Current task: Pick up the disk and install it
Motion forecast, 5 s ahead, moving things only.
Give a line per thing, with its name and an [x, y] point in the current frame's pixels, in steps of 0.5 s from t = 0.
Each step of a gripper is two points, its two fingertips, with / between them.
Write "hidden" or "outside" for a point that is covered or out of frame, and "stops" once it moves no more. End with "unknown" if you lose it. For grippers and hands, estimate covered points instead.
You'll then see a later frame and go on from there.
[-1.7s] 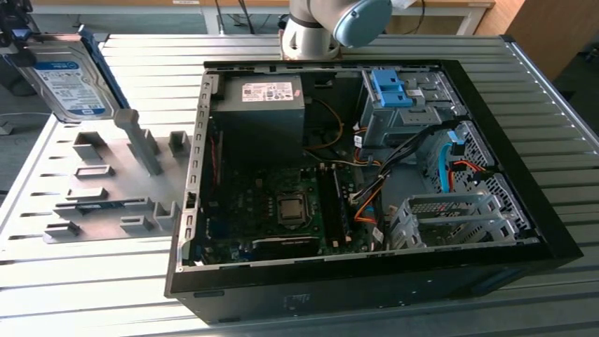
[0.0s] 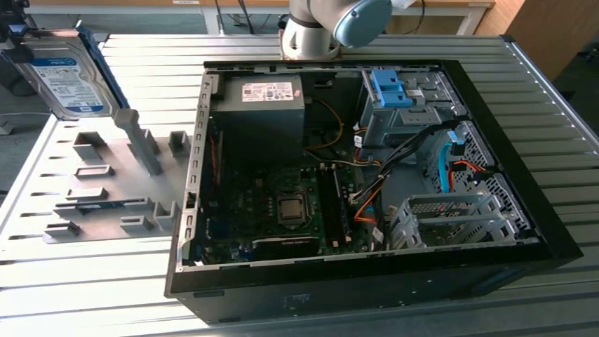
hard disk in blue caddy: [68, 75] [67, 74] [66, 73] [66, 71] [65, 71] [65, 69] [64, 69] stops
gripper: [33, 49]/[25, 61] [32, 48]/[24, 60] [31, 46]/[23, 58] [30, 45]/[22, 57] [30, 44]/[21, 56] [29, 43]/[21, 55] [28, 42]/[20, 55] [28, 41]/[20, 54] [27, 41]/[19, 53] stops

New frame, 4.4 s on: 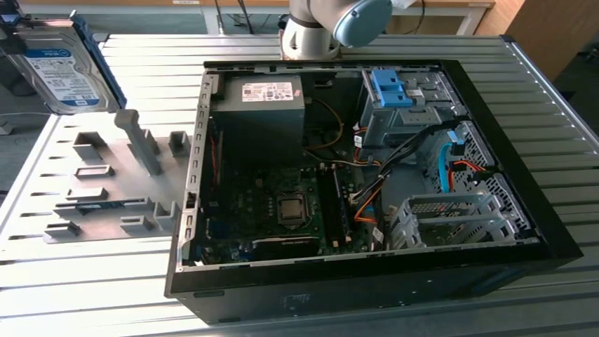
hard disk in blue caddy: [63, 67] [61, 65] [60, 63] [59, 62] [59, 61] [58, 60] [57, 59] [57, 58] [55, 56] stops
gripper: [27, 40]/[18, 52] [25, 38]/[17, 50] [24, 36]/[15, 48] [23, 34]/[14, 47] [22, 33]/[13, 45] [21, 32]/[12, 44] [20, 31]/[11, 43] [19, 30]/[11, 42] [18, 28]/[9, 41] [17, 26]/[8, 39] [15, 24]/[6, 37]

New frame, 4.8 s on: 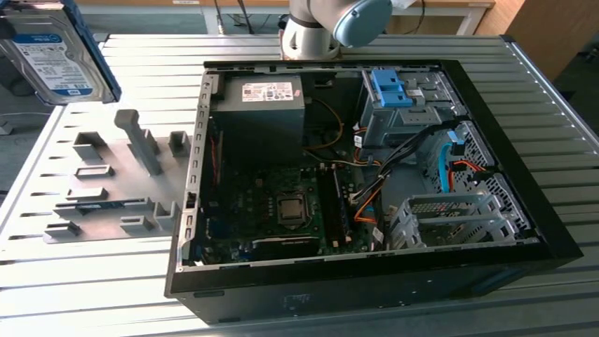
hard disk in blue caddy: [53, 53] [53, 52] [51, 50] [49, 47] [47, 45] [44, 40] [42, 36] [41, 34] [39, 32] stops
gripper: [16, 25]/[7, 38] [15, 23]/[5, 35] [13, 21]/[4, 33] [11, 18]/[2, 30] [8, 14]/outside [5, 10]/outside [2, 5]/outside outside stops

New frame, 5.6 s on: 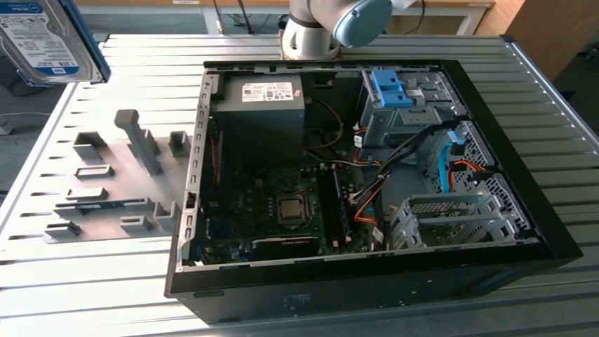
hard disk in blue caddy: [36, 27] [35, 26] [34, 25] [33, 23] [32, 22] [32, 21] [31, 20] [30, 19] [29, 18] stops

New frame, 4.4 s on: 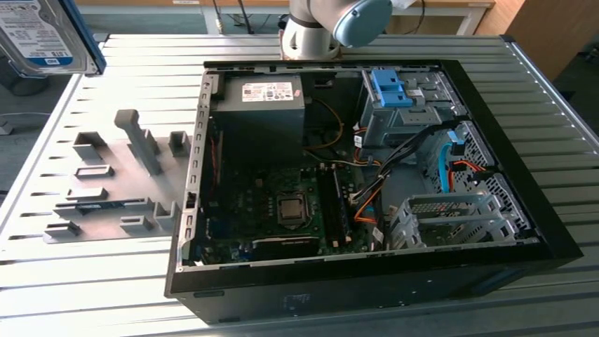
hard disk in blue caddy: [28, 17] [27, 15] [26, 13] [24, 10] [22, 8] [21, 6] [19, 3] [17, 1] hidden hidden hidden

